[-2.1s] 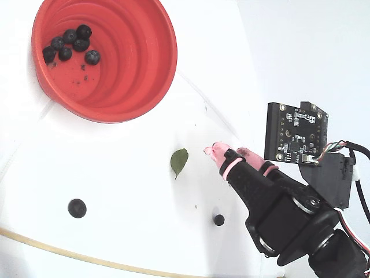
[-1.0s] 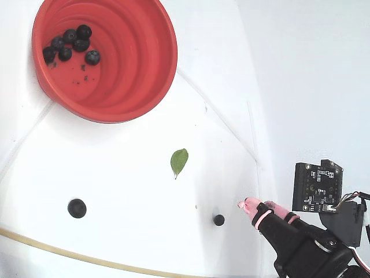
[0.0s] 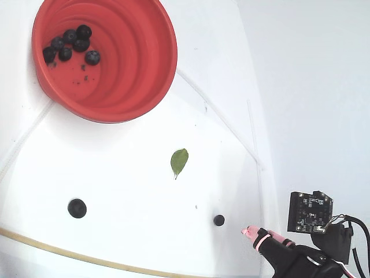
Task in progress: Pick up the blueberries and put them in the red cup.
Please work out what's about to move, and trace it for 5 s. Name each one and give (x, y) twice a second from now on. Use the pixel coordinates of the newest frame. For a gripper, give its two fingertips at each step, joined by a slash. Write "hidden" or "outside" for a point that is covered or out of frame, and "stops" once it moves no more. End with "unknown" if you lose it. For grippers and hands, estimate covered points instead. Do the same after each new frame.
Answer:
black gripper with pink fingertips: (247, 229)/(265, 232) (238, 232)/(256, 236) (232, 227)/(249, 232) (227, 223)/(243, 228) (223, 219)/(238, 225) (219, 215)/(234, 222) (215, 213)/(230, 220) (210, 212)/(226, 220) (208, 212)/(224, 219) stops

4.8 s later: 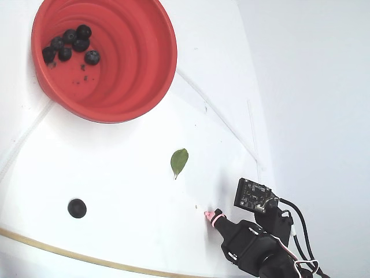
small blueberry: hidden hidden hidden hidden hidden hidden (212, 155) (197, 139) (178, 115) (166, 85) hidden
black gripper with pink fingertips: (208, 214)/(222, 220) (211, 207)/(225, 213) (217, 196)/(232, 202) (223, 186)/(238, 191) (218, 175)/(235, 179) (207, 164)/(228, 166) (195, 151)/(219, 153) (178, 135)/(204, 136) (157, 111)/(186, 111) (143, 77)/(173, 80) (126, 64)/(159, 68)

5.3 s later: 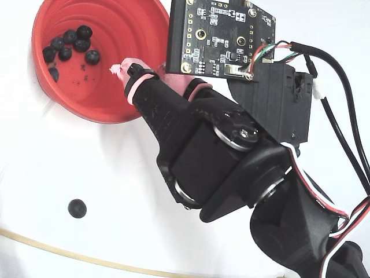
small blueberry: (52, 75) (55, 68) stops
black gripper with pink fingertips: (124, 63)/(161, 66) (128, 79)/(166, 81) (123, 110)/(162, 108) (117, 154)/(156, 150) (107, 188)/(144, 182) (97, 213)/(131, 206) (85, 216)/(117, 209) (77, 217)/(107, 210) (68, 212)/(96, 206) (61, 214)/(88, 208) (59, 212)/(85, 206)

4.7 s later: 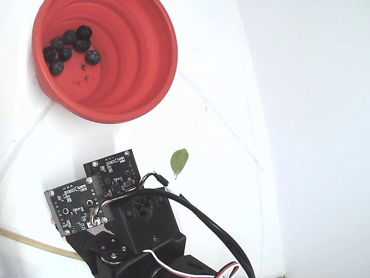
black gripper with pink fingertips: (58, 215)/(85, 209) (60, 210)/(85, 204) (61, 209)/(84, 205) (68, 201)/(92, 197) (74, 193)/(100, 189) (81, 184)/(108, 180) (89, 175)/(119, 170) (93, 171)/(124, 165) (113, 139)/(148, 134) (117, 105)/(153, 101) (116, 78)/(153, 76)

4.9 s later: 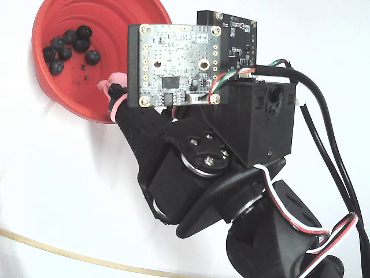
black gripper with pink fingertips: (112, 78)/(149, 75) (131, 75)/(167, 76) (150, 72)/(184, 78) (188, 81)/(220, 93) (230, 111)/(252, 128) (263, 148)/(273, 174) (306, 181)/(301, 206) (334, 213)/(319, 239) (361, 253)/(338, 277) outside outside

